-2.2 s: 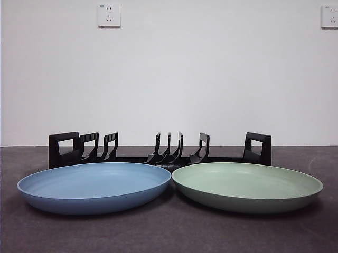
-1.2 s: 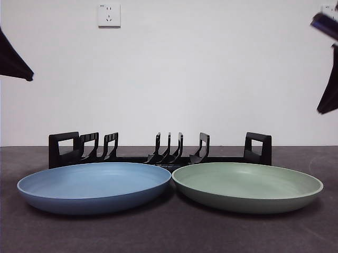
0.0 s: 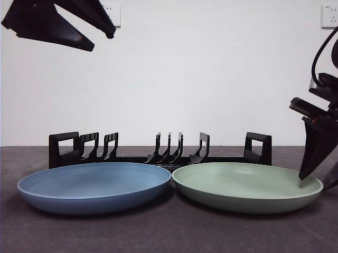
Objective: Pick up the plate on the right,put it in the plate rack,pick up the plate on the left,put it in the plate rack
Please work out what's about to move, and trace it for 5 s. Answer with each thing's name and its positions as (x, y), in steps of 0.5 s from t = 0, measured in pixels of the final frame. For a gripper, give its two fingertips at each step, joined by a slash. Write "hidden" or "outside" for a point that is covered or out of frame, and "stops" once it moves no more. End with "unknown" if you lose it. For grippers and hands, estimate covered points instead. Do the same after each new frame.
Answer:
green plate: (247, 188) (249, 186) (247, 171) (227, 139) (196, 117) (193, 121) (182, 124) (166, 103) (140, 63) (112, 62) (104, 106)
left gripper: (111, 36)/(93, 49) (117, 39)/(99, 51) (124, 46)/(110, 56) (145, 53)/(138, 66) (155, 98)/(148, 132) (159, 123)/(153, 148) (159, 129)/(155, 141) (166, 100)/(162, 109) (152, 42)/(149, 47) (118, 31)/(117, 35) (112, 77)/(111, 81)
right gripper: (301, 178)/(323, 189) (307, 186)/(315, 188) (304, 170)/(312, 172) (285, 138)/(294, 140) (255, 112)/(265, 115) (255, 110)/(264, 114) (248, 97)/(260, 107) (241, 45)/(262, 65) (250, 10)/(279, 32) (258, 9)/(287, 30) (259, 11)/(289, 30)

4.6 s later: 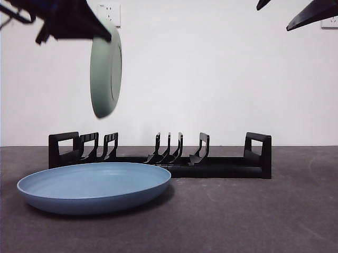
green plate: (106, 68) (103, 115) (102, 118) stops
blue plate: (95, 188) (95, 188) (95, 188) (95, 188) (95, 188) (95, 188) (98, 187) (131, 158) (168, 113) (180, 90) (184, 86)
left gripper: (110, 36)/(109, 41) (112, 87)/(111, 91) (108, 39)/(99, 47) (105, 10)/(92, 21) outside outside outside outside (148, 71)/(138, 86) (166, 90)/(159, 103) (184, 81)/(178, 92)
right gripper: (258, 9)/(287, 30) (259, 11)/(289, 30) (243, 20)/(272, 44) (211, 57)/(238, 82) (170, 136)/(197, 154) (163, 174)/(179, 183) (170, 186)/(178, 187) (200, 160)/(208, 160) (235, 114)/(243, 117) (250, 79)/(260, 85) (251, 45)/(275, 62)

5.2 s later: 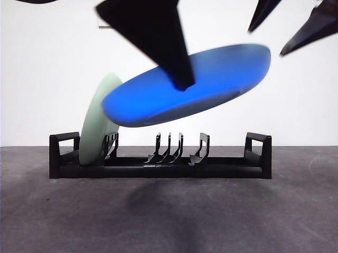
blue plate: (186, 85) (208, 52) (196, 59) (197, 85) (196, 109) (201, 117) (202, 121) stops
left gripper: (192, 78)/(185, 89) (232, 22)/(227, 30) (208, 21)/(207, 27) (207, 52)/(207, 57) (211, 73)/(207, 79) (223, 69)/(207, 82) (205, 4)/(185, 8) (31, 2)/(14, 0) outside outside outside
right gripper: (250, 31)/(281, 54) (299, 0)/(324, 3) (301, 0)/(326, 3) (305, 0)/(331, 3) (305, 0)/(331, 3) (305, 0)/(331, 4) (294, 0)/(318, 1) outside outside outside outside

